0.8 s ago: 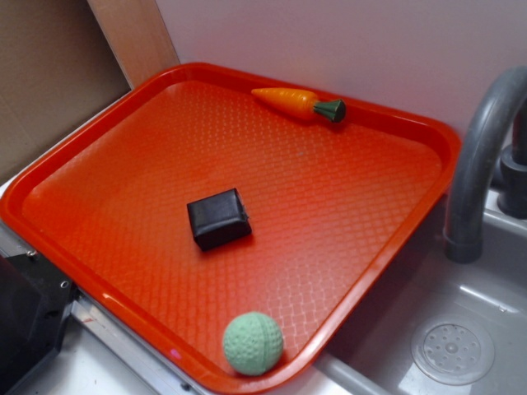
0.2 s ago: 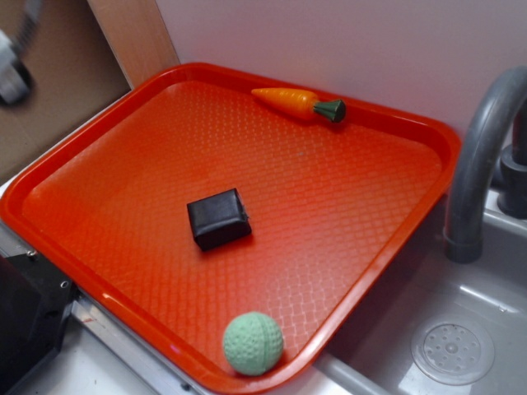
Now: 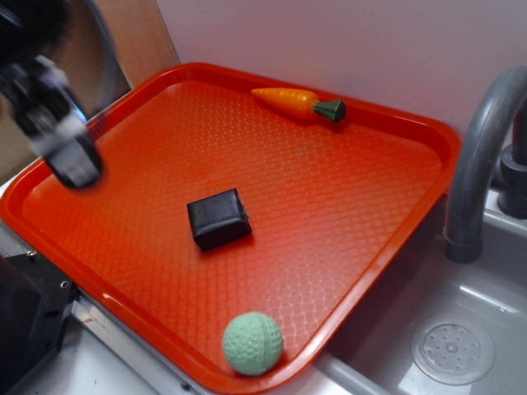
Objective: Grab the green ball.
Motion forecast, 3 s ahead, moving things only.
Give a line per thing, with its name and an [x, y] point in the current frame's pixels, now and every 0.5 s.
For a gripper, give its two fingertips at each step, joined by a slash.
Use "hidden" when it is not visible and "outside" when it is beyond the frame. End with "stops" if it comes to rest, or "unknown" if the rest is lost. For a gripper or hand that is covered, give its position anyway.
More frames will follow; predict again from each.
green dimpled ball: [253, 343] [253, 343] [253, 343] [252, 345] [210, 290] [106, 150] [2, 11]
black robot gripper: [85, 183]/[72, 129] [187, 358]/[201, 289] [230, 393]/[244, 320] [233, 383]/[248, 321] [198, 321]/[209, 267] [104, 178]/[105, 134] [10, 35]/[0, 0]

